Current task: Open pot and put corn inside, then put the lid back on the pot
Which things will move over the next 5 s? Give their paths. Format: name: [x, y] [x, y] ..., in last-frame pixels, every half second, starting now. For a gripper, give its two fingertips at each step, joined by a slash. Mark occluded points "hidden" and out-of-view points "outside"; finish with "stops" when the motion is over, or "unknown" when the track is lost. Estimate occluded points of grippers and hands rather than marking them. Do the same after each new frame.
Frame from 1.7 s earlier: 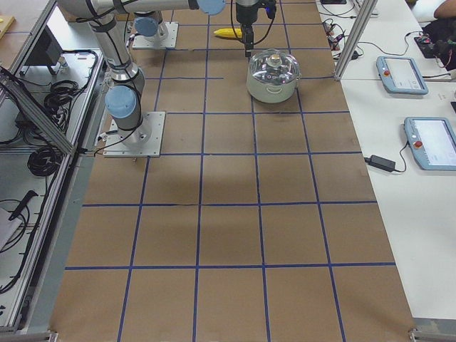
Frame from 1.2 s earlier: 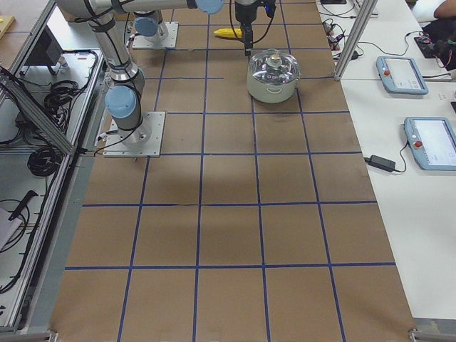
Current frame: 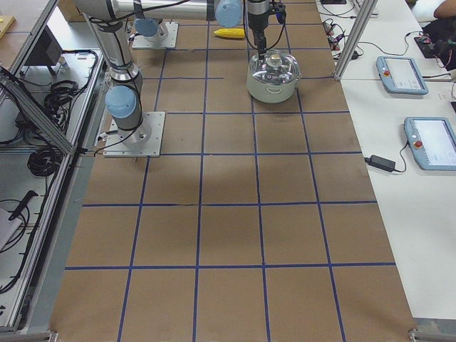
glass pot lid: [274, 66] [274, 66] [274, 66] [274, 66] [274, 65] [275, 65] [276, 66] [279, 69] [281, 73] [284, 76] [283, 77]
robot's left gripper: outside outside outside outside outside outside outside outside outside/[240, 4] [238, 10]/[235, 18] [236, 23]/[234, 31]
robot's right gripper: [257, 46]/[262, 59] [263, 47]/[267, 60] [272, 48]/[277, 60] [273, 52]/[277, 63] [272, 54]/[277, 64] [273, 57]/[276, 64] [275, 54]/[278, 61] [283, 50]/[287, 57] [283, 59]/[286, 68] [282, 63]/[285, 71] [282, 64]/[285, 73]

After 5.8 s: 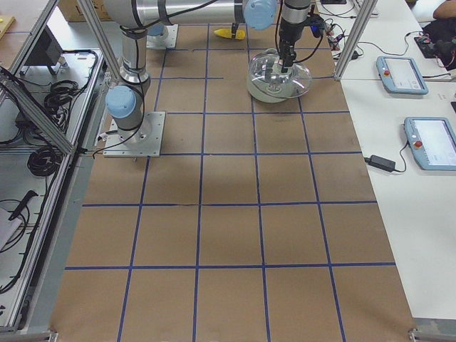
glass pot lid: [283, 78] [283, 77] [283, 77] [283, 77] [283, 77] [284, 77] [284, 76] [283, 71] [280, 62] [278, 57] [276, 61]
yellow corn cob: [229, 33] [239, 31] [248, 29] [258, 33] [266, 46] [270, 60] [272, 74] [273, 79] stops
robot's left gripper: [236, 32]/[234, 37] [239, 27]/[238, 30] [250, 22]/[250, 24] [265, 30]/[265, 32] [277, 47]/[277, 49] [281, 53]/[281, 56] [285, 47]/[284, 56] [283, 22]/[283, 31] outside/[262, 0] outside outside
robot's right gripper: [282, 63]/[285, 72] [282, 63]/[284, 72] [282, 63]/[284, 71] [282, 63]/[284, 71] [282, 63]/[285, 71] [283, 61]/[285, 70] [283, 62]/[286, 70] [282, 57]/[284, 65] [282, 44]/[283, 52] [278, 49]/[279, 55] [274, 54]/[275, 61]

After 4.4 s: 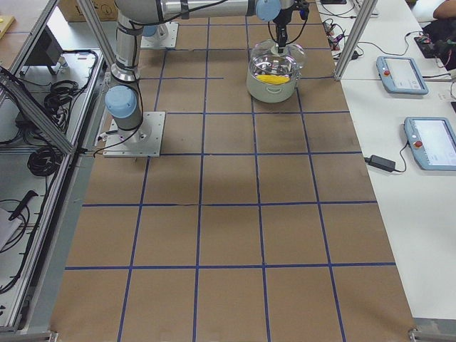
glass pot lid: [279, 56] [276, 60] [274, 63] stops
robot's right gripper: [279, 46]/[280, 53] [275, 54]/[276, 60] [272, 55]/[274, 62] [271, 57]/[273, 63] [271, 57]/[273, 64] [274, 55]/[275, 62] [274, 56]/[275, 62] [274, 56]/[276, 63] [274, 50]/[277, 62] [279, 45]/[282, 57] [272, 42]/[275, 56]

